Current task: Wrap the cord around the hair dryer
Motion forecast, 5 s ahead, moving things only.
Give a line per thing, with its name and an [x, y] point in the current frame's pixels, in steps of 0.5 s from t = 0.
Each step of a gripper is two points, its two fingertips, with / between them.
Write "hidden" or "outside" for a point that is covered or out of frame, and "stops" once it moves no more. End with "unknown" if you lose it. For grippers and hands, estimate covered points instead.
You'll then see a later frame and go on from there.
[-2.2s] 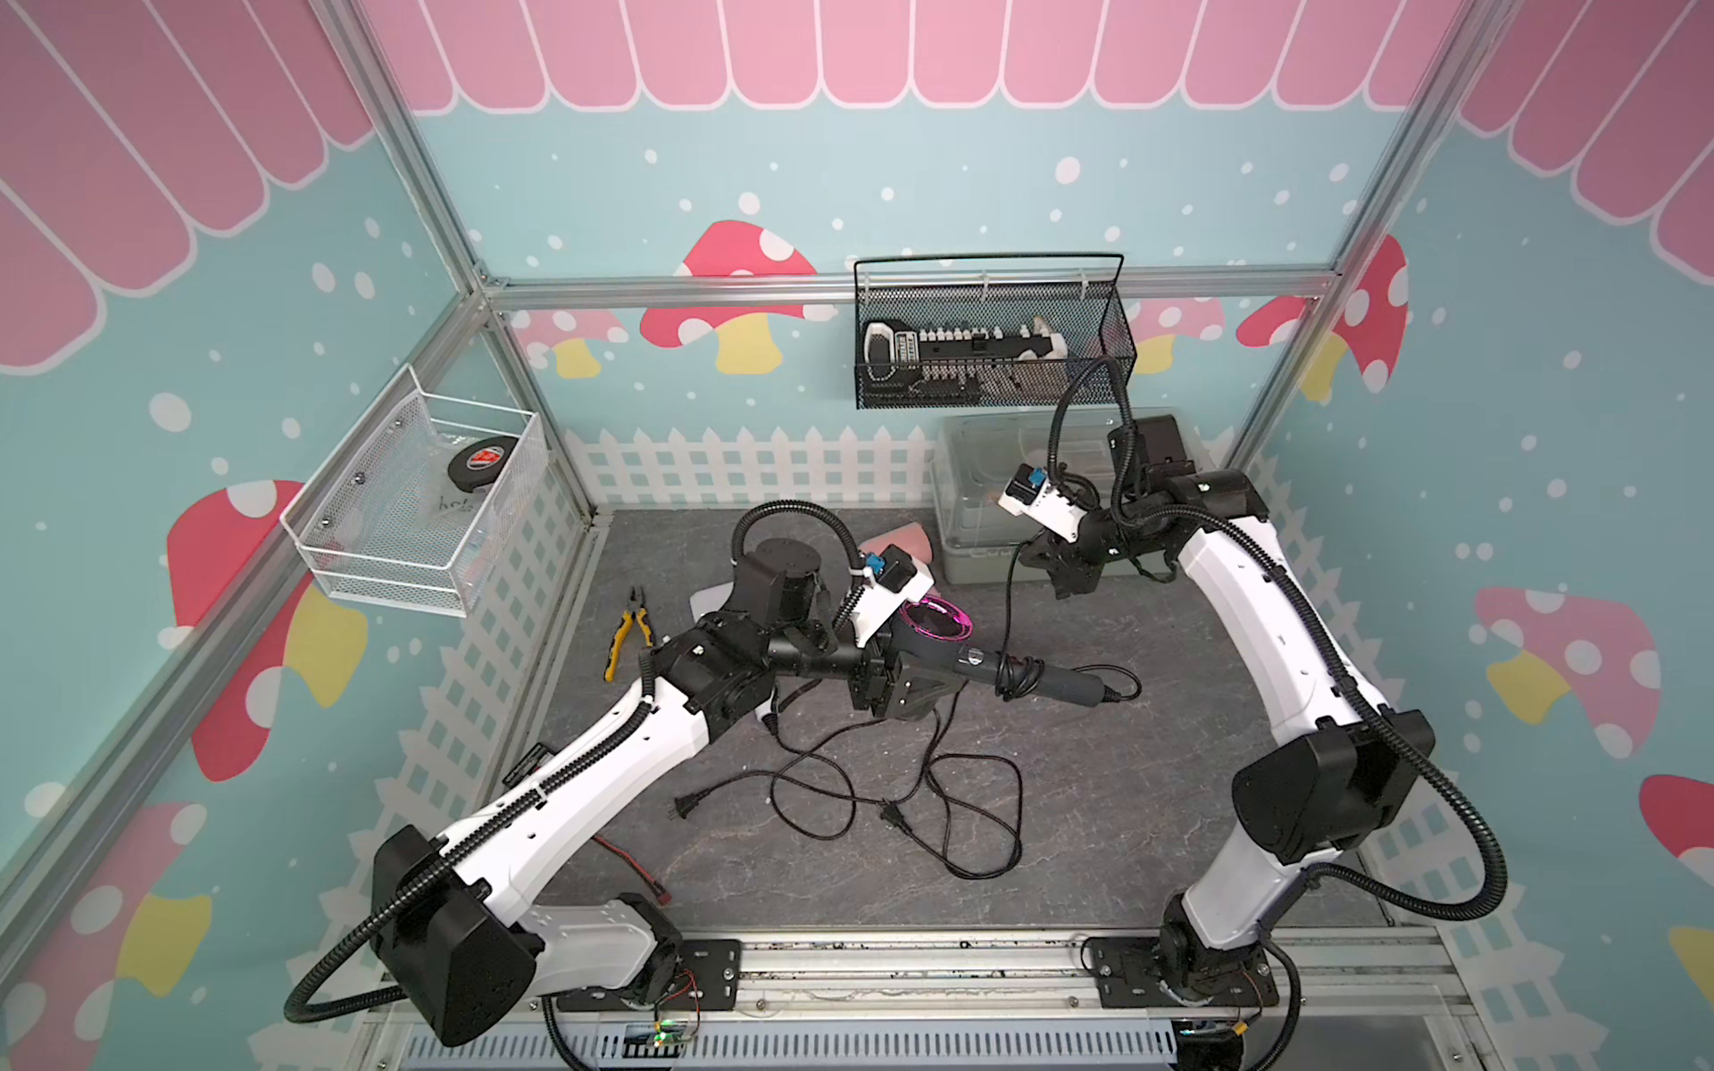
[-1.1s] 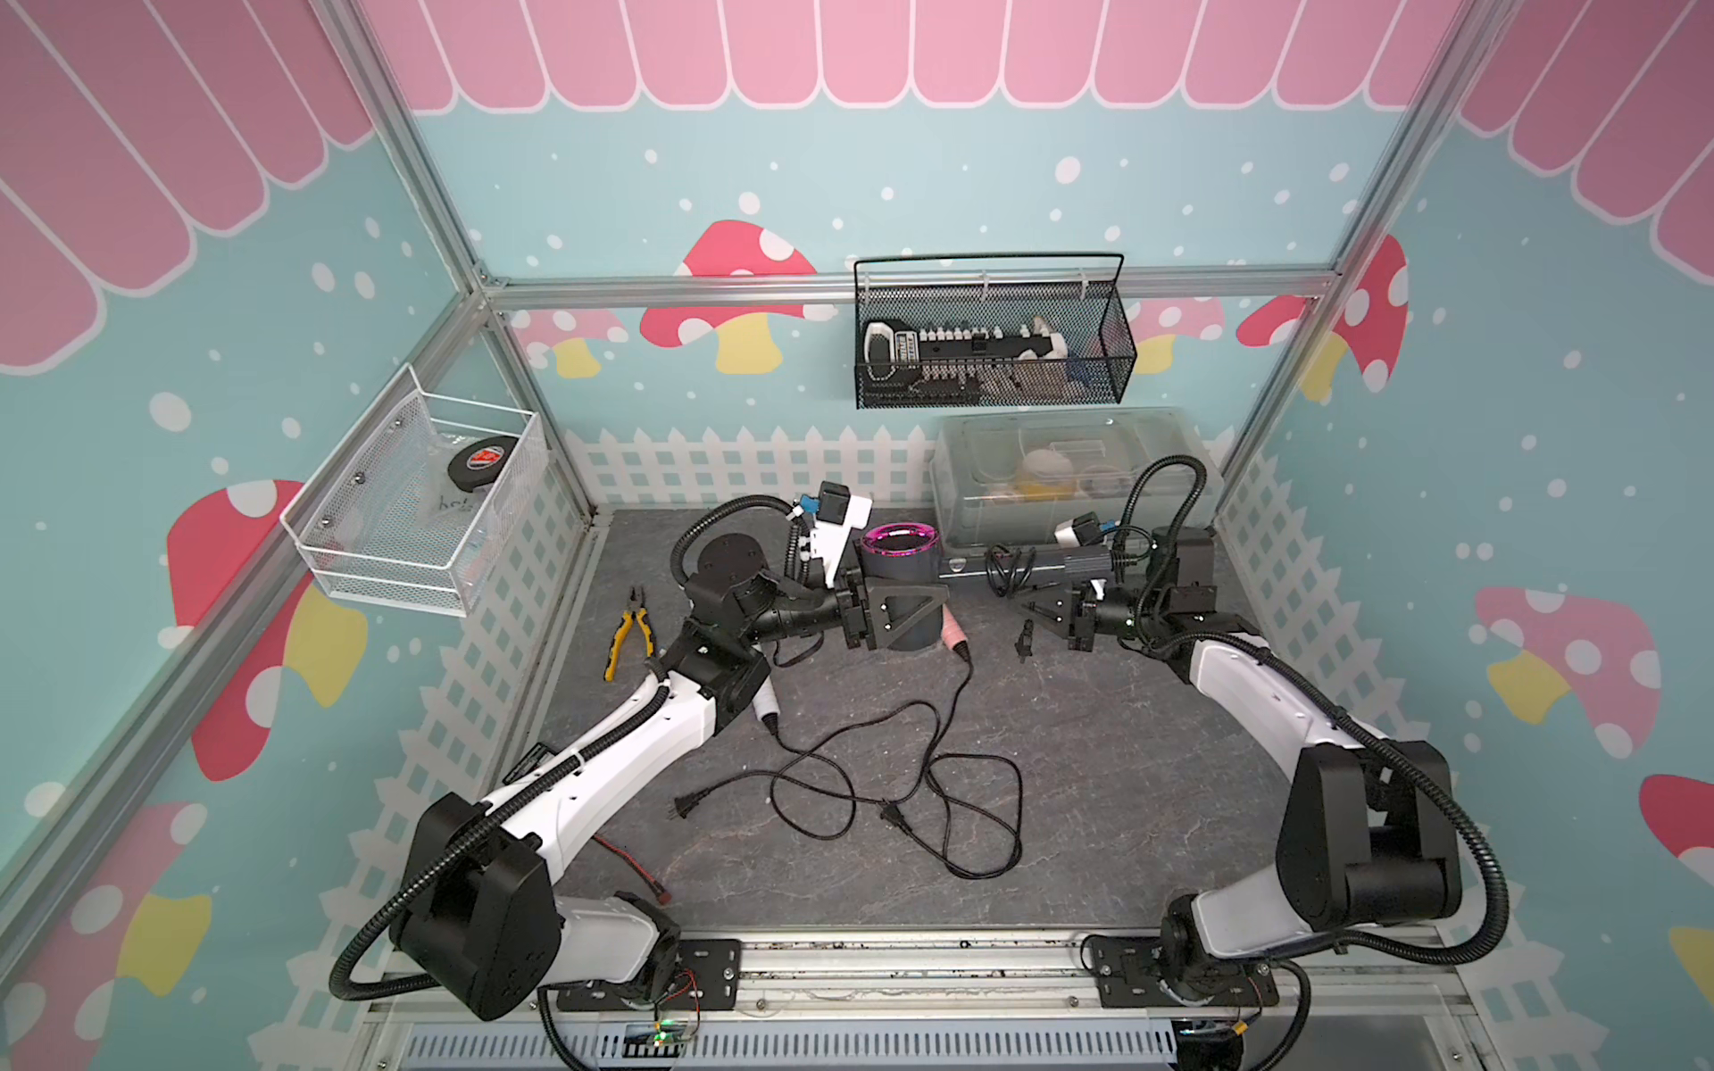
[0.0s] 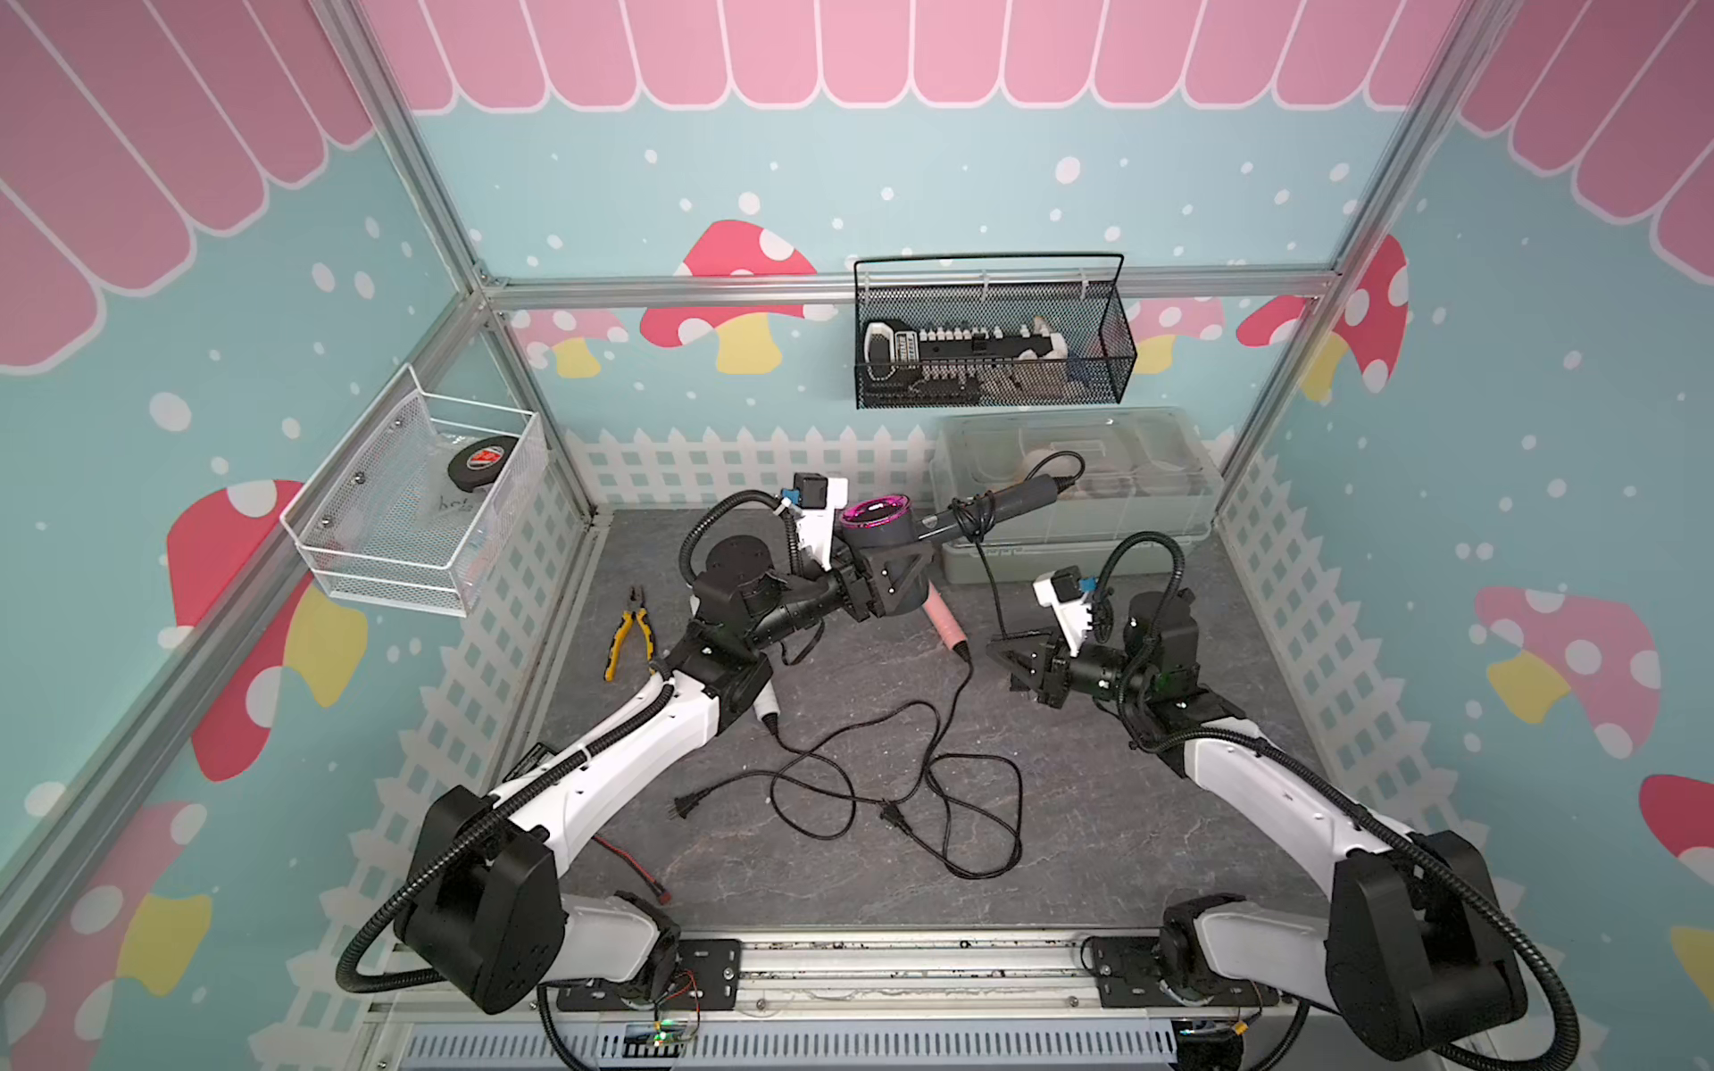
dark grey hair dryer: [927, 533] [919, 546] [936, 592] [953, 637] [962, 667] [970, 697] [976, 717] [979, 720] [983, 717] [988, 710] [994, 704]
robot's left gripper: [898, 531]/[928, 548] [889, 544]/[930, 561] [893, 589]/[935, 616] [913, 624]/[951, 659] [925, 662]/[959, 695] [937, 689]/[970, 717] [945, 698]/[976, 725] [946, 702]/[977, 728] [948, 703]/[978, 728] [952, 705]/[980, 728] [958, 687]/[985, 711]
robot's right gripper: [988, 647]/[990, 644] [953, 688]/[956, 684] [984, 657]/[987, 652] [991, 609]/[993, 604] [975, 642]/[977, 638] [966, 686]/[973, 674] [964, 701]/[981, 672] [967, 705]/[990, 666] [969, 701]/[999, 654] [978, 699]/[1013, 653] [996, 682]/[1040, 642]

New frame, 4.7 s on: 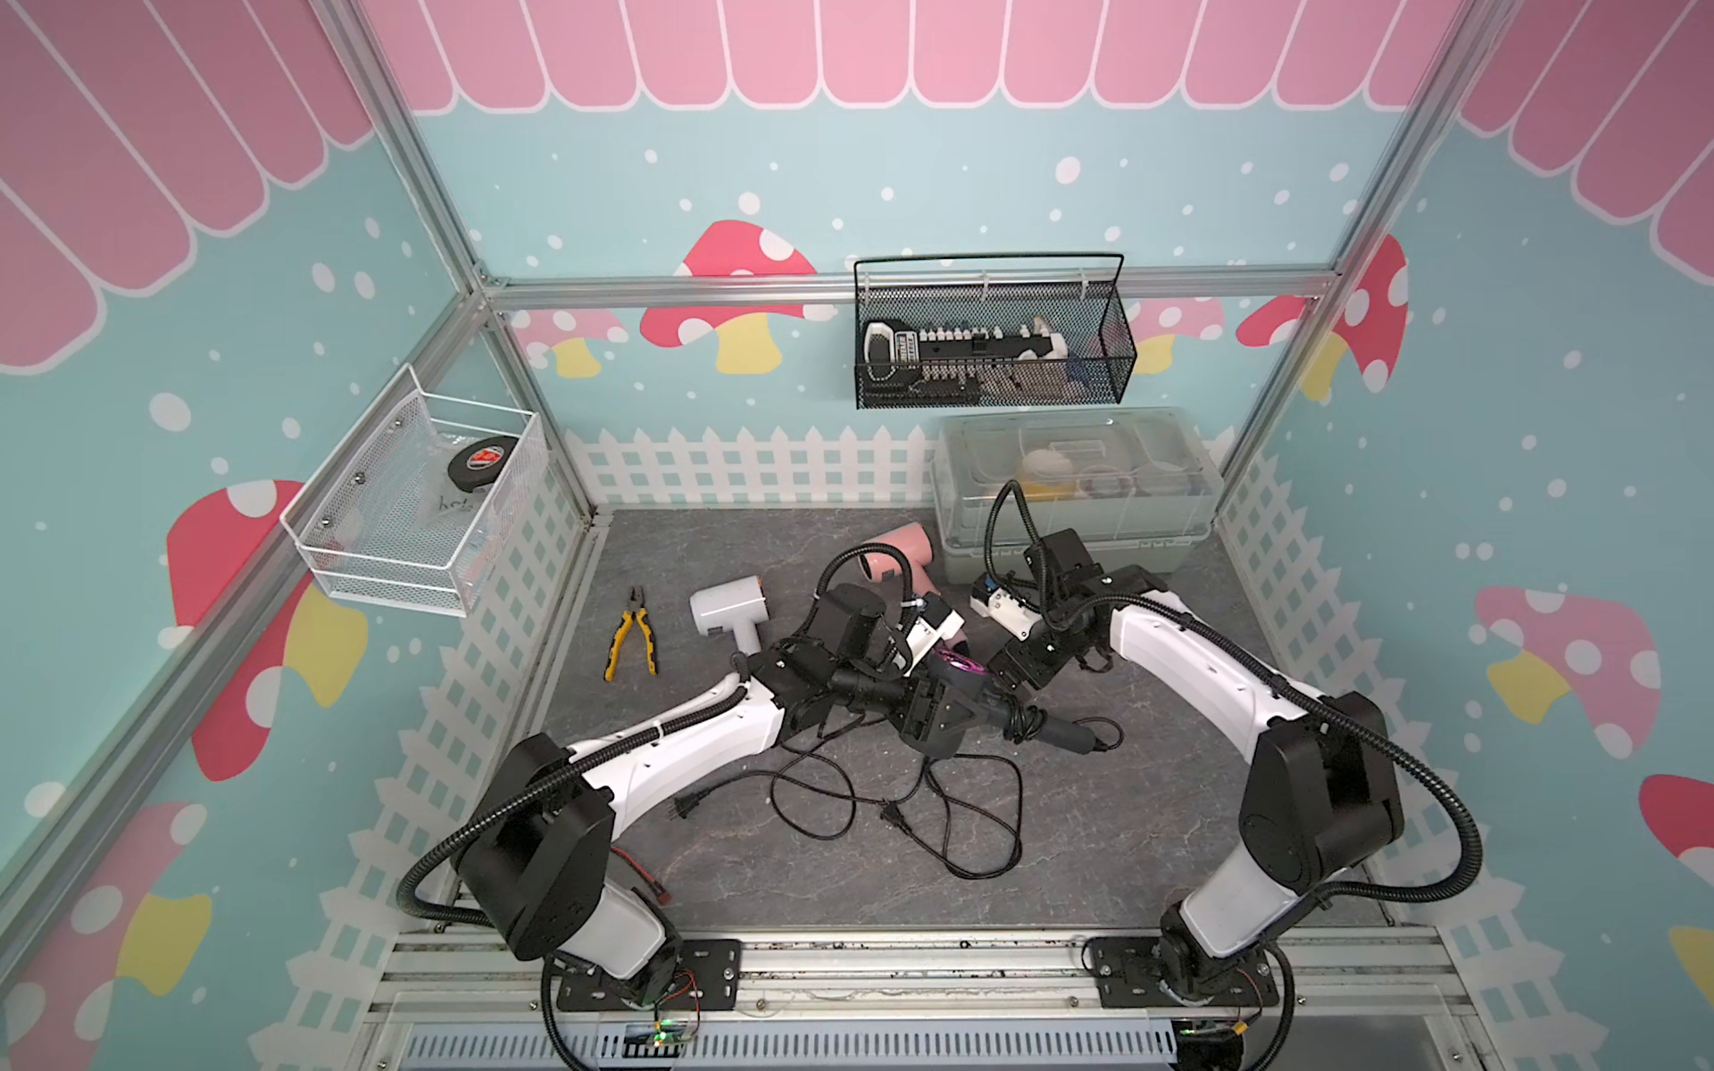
robot's right gripper: [991, 687]/[1032, 645] [1004, 679]/[1050, 641] [1012, 672]/[1062, 637] [1016, 669]/[1067, 635] [1015, 669]/[1066, 636] [1019, 662]/[1071, 630] [1030, 639]/[1088, 608] [1009, 694]/[1053, 655] [992, 720]/[1026, 673] [971, 742]/[1004, 699] [956, 738]/[961, 723]

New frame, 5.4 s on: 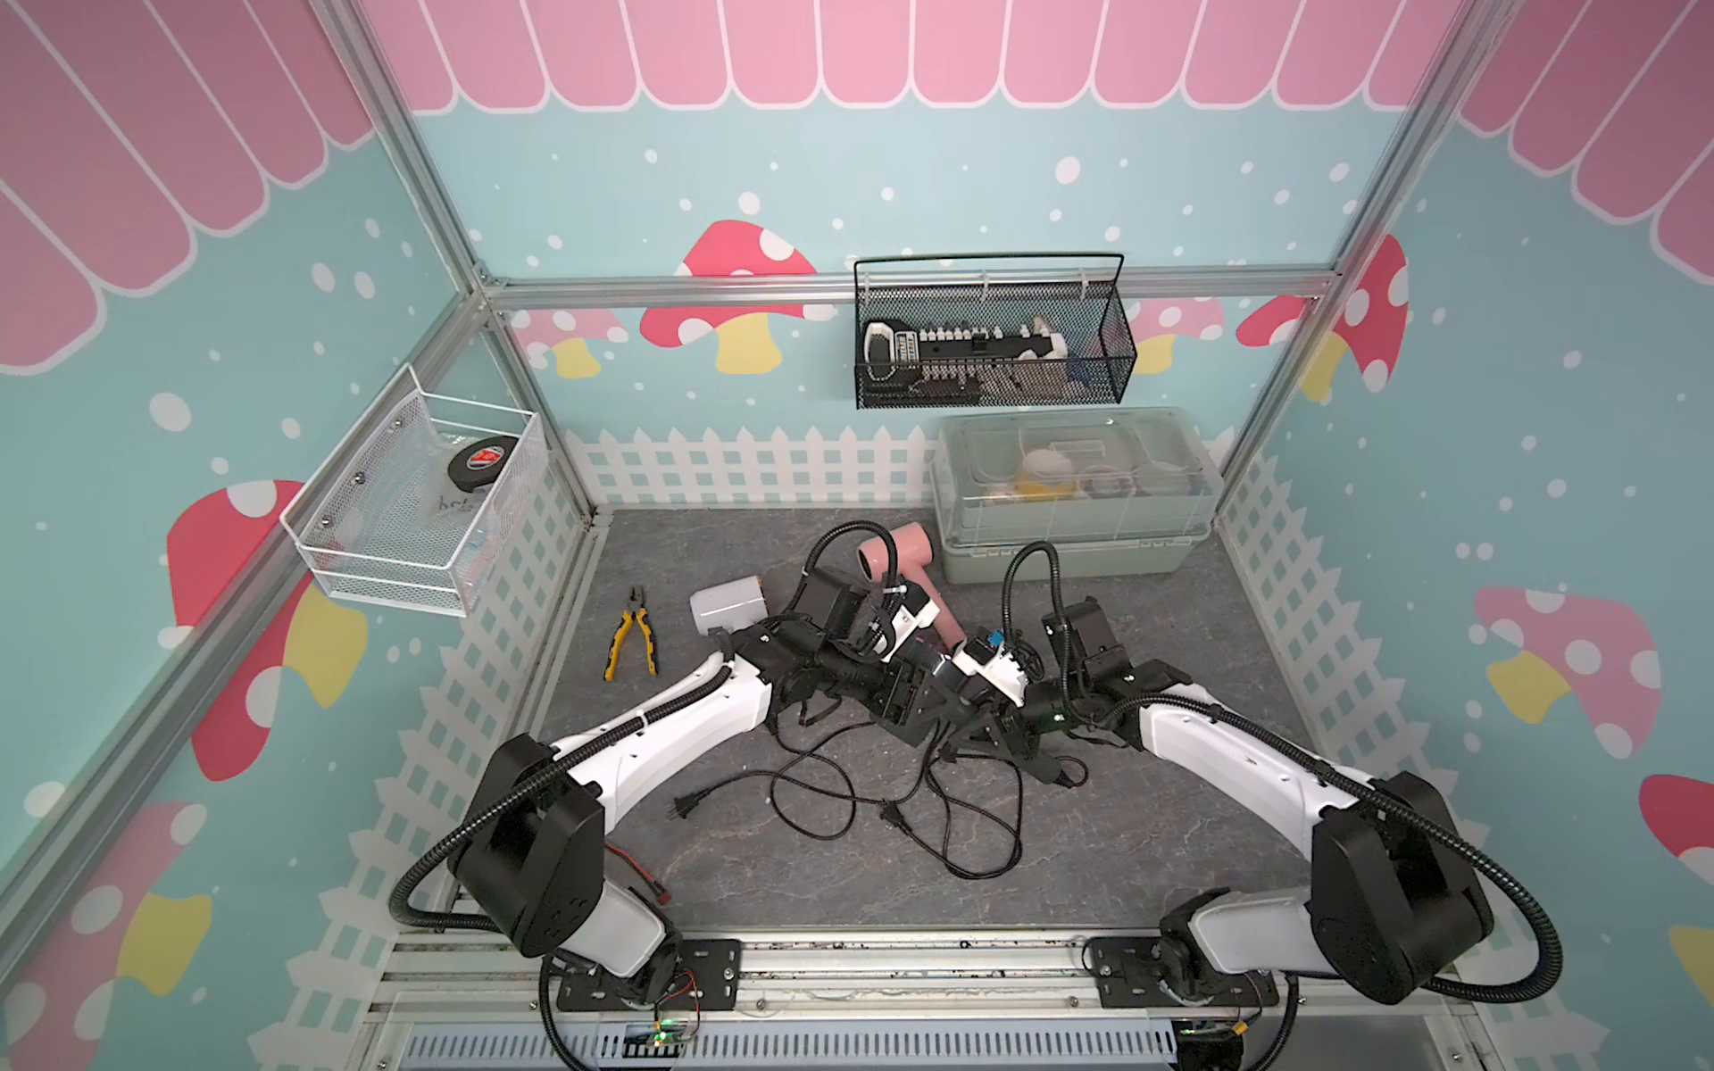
dark grey hair dryer: [975, 718] [1049, 688] [1116, 664] [1127, 664] [1127, 664] [1127, 664] [1127, 664] [1127, 664] [1127, 664] hidden hidden
robot's left gripper: [922, 681]/[954, 703] [917, 603]/[967, 634] [891, 610]/[945, 639] [888, 610]/[943, 634] [887, 612]/[943, 636] [851, 621]/[907, 634] [821, 618]/[879, 627] stops
robot's right gripper: [951, 738]/[957, 720] [1029, 688]/[1044, 686] [1097, 675]/[1113, 684] [1108, 669]/[1146, 685] [1127, 648]/[1186, 667] [1007, 632]/[1063, 626] [930, 628]/[978, 612] [924, 627]/[965, 612] [915, 615]/[953, 601] [918, 607]/[933, 601] [908, 612]/[922, 604]

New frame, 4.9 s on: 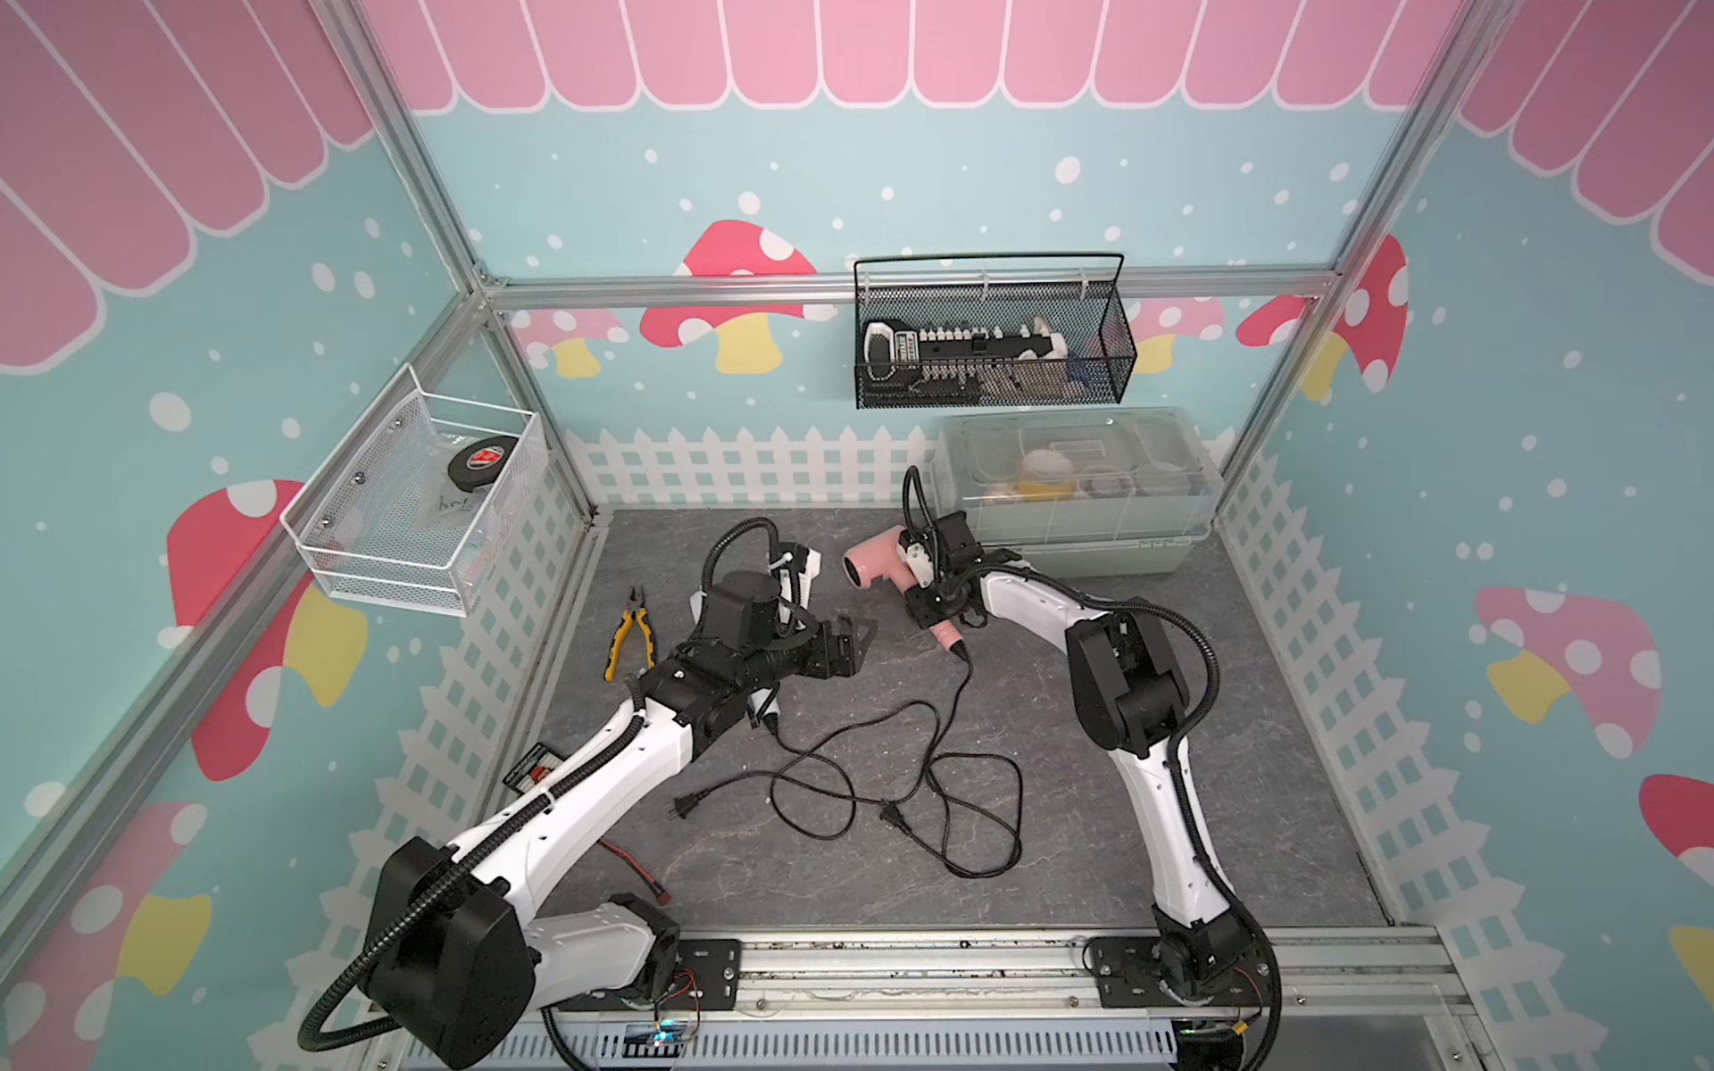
pink hair dryer: [900, 576] [886, 594] [886, 589] [889, 596] [888, 620] [884, 629] [881, 629] [877, 618] [862, 594] [856, 574] [854, 563]
robot's left gripper: [817, 620]/[874, 627] [807, 616]/[865, 621] [774, 595]/[831, 597] [810, 597]/[858, 614] [839, 614]/[878, 633] [861, 625]/[895, 643] [870, 627]/[894, 638] [854, 610]/[885, 625] [831, 589]/[865, 606] [825, 567]/[861, 585] [823, 555]/[859, 573]
robot's right gripper: [910, 610]/[925, 603] [906, 626]/[918, 616] [919, 614]/[929, 597] [936, 615]/[941, 593] [934, 631]/[936, 607] [924, 634]/[925, 610] [926, 633]/[928, 609] [920, 621]/[928, 586] [985, 628]/[1022, 589] [966, 698]/[992, 682] [964, 700]/[990, 691]

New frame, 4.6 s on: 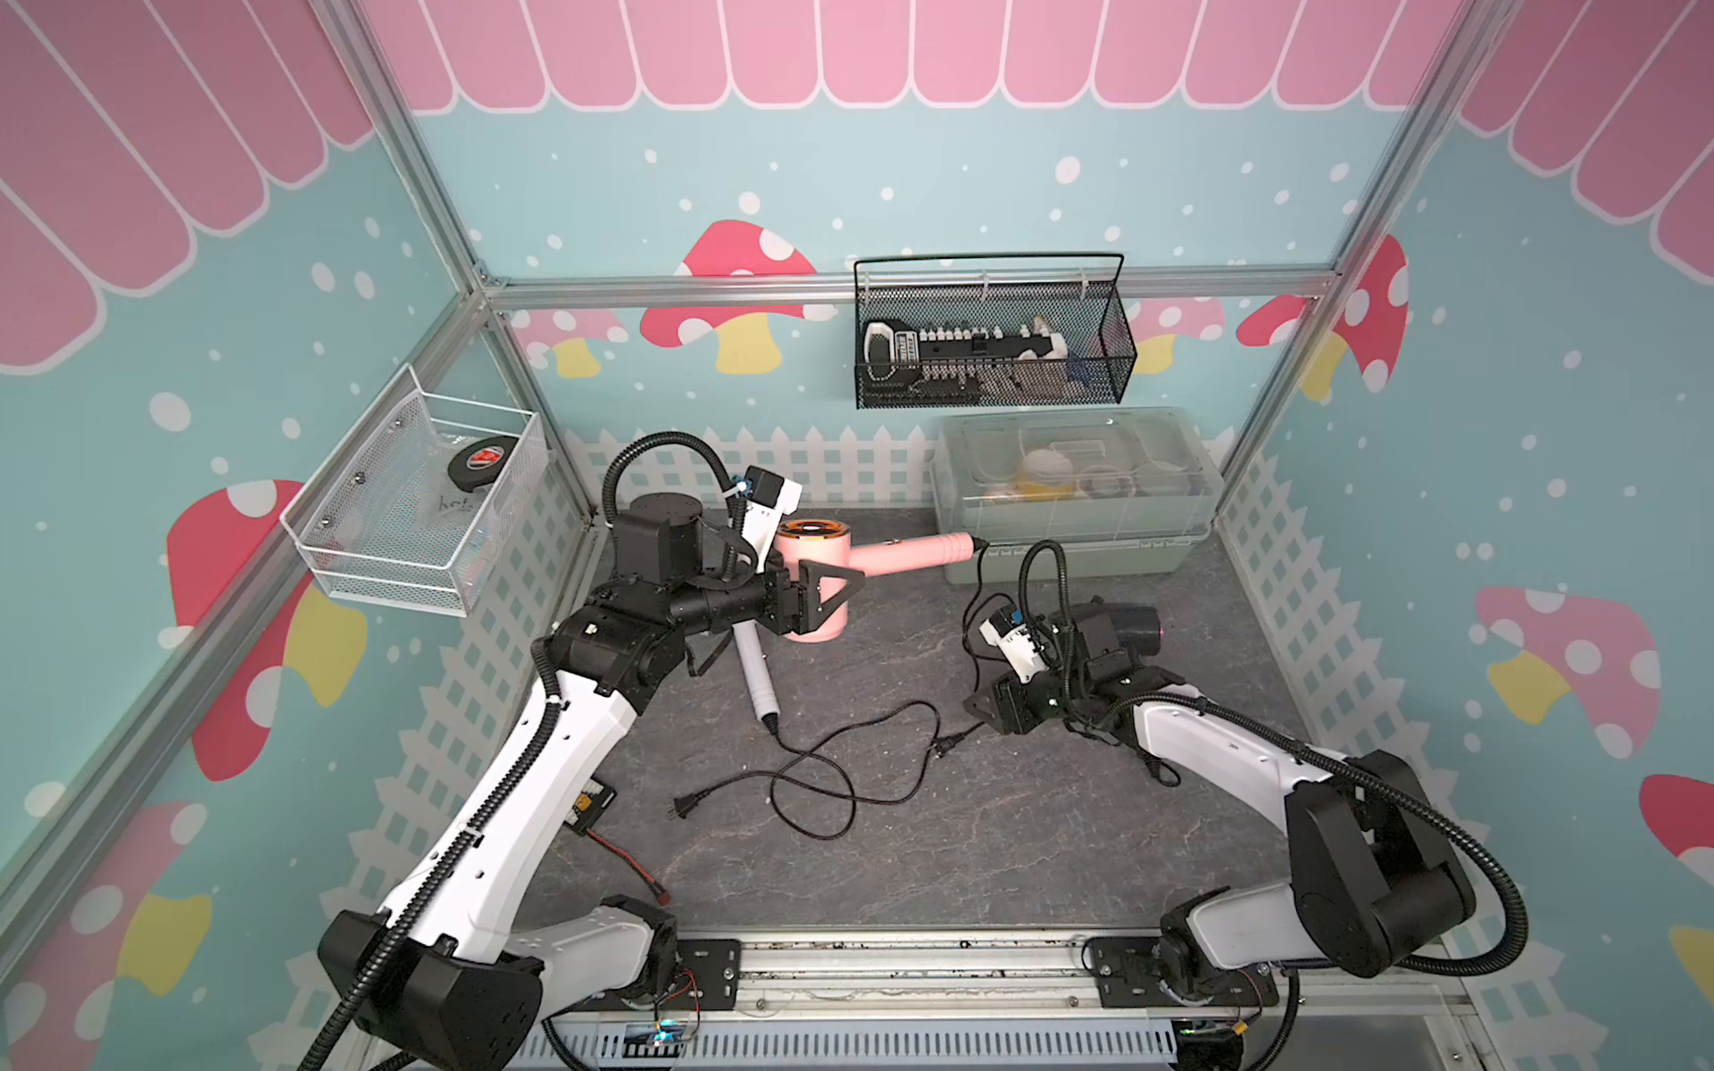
pink hair dryer: [854, 568] [849, 559] [821, 545] [763, 525] [746, 513] [745, 493] [752, 495] [760, 499] [719, 497] [653, 491] [595, 480]
robot's left gripper: [823, 561]/[859, 579] [823, 555]/[859, 573] [804, 545]/[842, 559] [721, 523]/[763, 524] [705, 508]/[747, 510] [699, 485]/[739, 487] [708, 487]/[744, 495] [723, 493]/[756, 505] [663, 494]/[712, 489] [570, 517]/[628, 493] [544, 517]/[603, 489]
robot's right gripper: [966, 704]/[990, 691] [964, 688]/[991, 680] [989, 649]/[991, 649] [1075, 595]/[1077, 595] [1030, 650]/[1034, 649] [987, 668]/[1018, 654] [971, 612]/[1007, 584] [945, 592]/[974, 554] [1000, 565]/[1001, 563] [1186, 503]/[1188, 503] [1130, 557]/[1132, 556]

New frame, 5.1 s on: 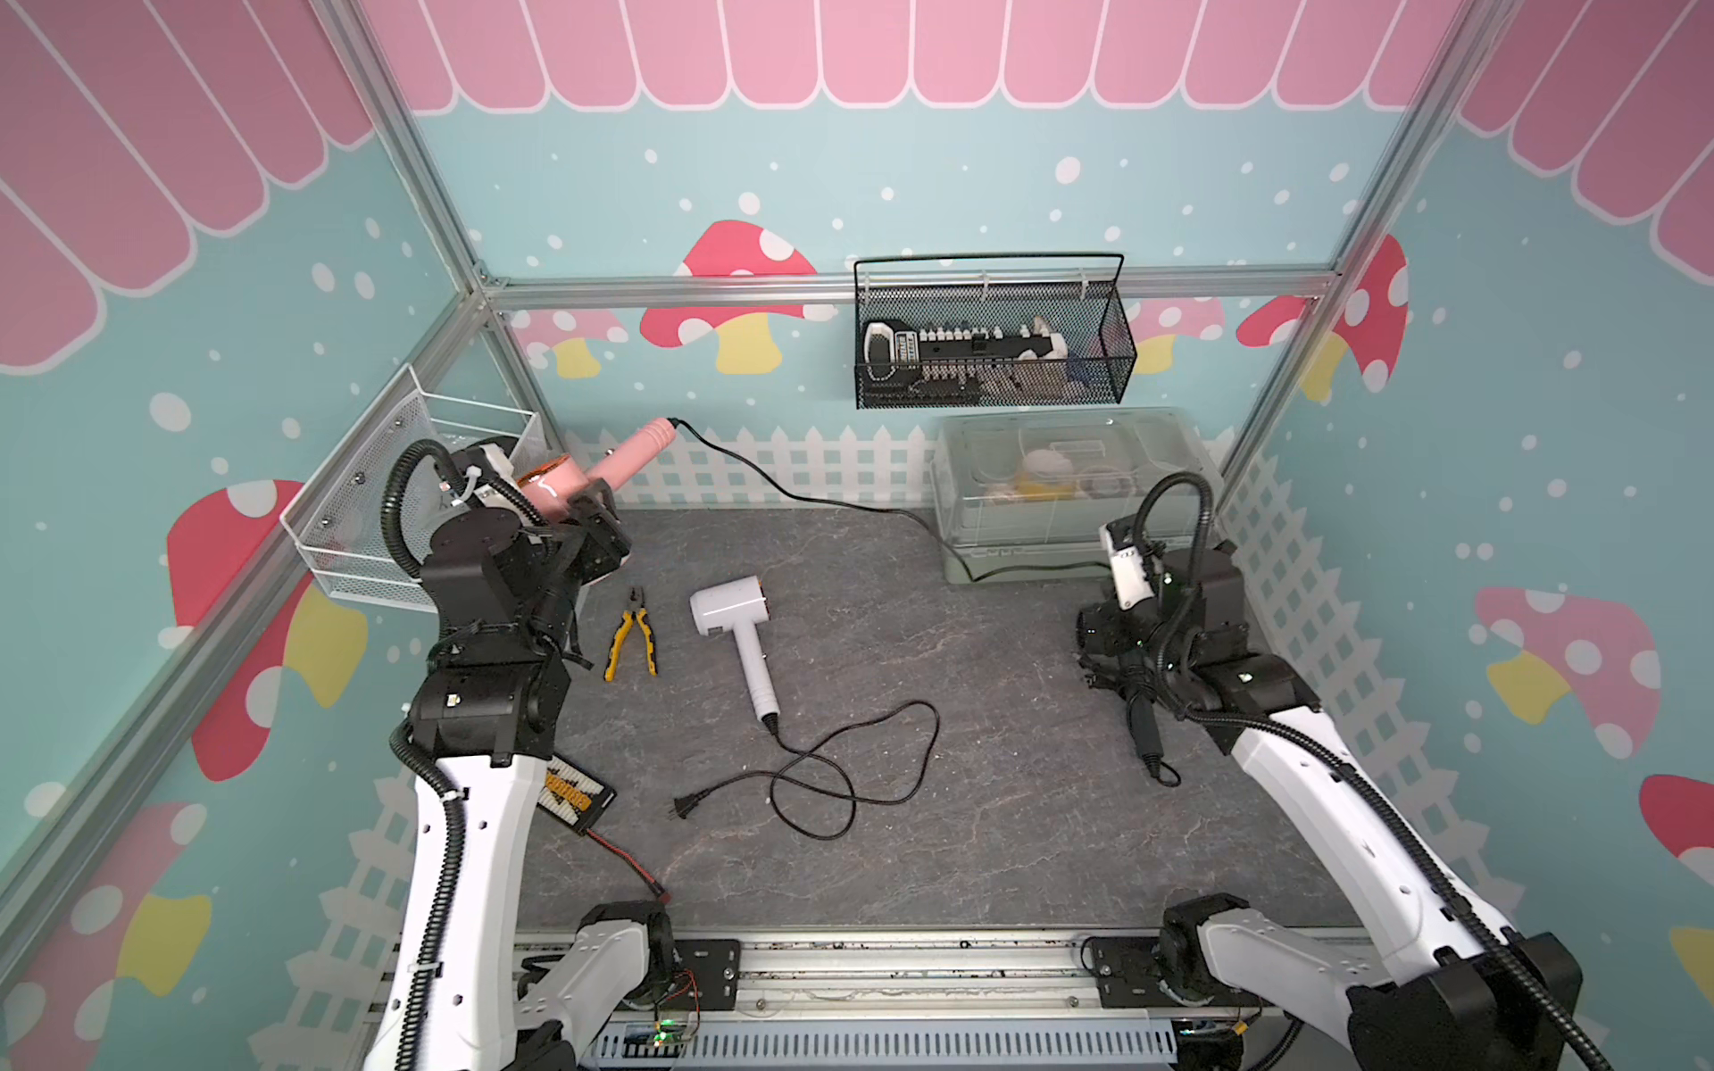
pink hair dryer: [589, 477] [623, 466] [671, 464] [675, 458] [675, 458] [689, 470] [754, 506] [829, 550] [862, 585] [886, 618] [900, 637]
robot's left gripper: [540, 514]/[599, 487] [584, 485]/[637, 466] [625, 478]/[672, 466] [628, 475]/[673, 462] [628, 475]/[673, 462] [637, 478]/[681, 466] [705, 510]/[742, 501] [799, 547]/[836, 551] [850, 575]/[886, 584] [875, 620]/[913, 638] [864, 627]/[905, 645]
robot's right gripper: [1103, 584]/[1105, 583] [1003, 710]/[1032, 699] [949, 657]/[978, 643] [883, 684]/[905, 671] [894, 688]/[895, 687] [935, 652]/[936, 651] [994, 591]/[995, 589] [1011, 523]/[1012, 520] [943, 527]/[944, 524] [944, 482]/[944, 479] [953, 470]/[953, 467]

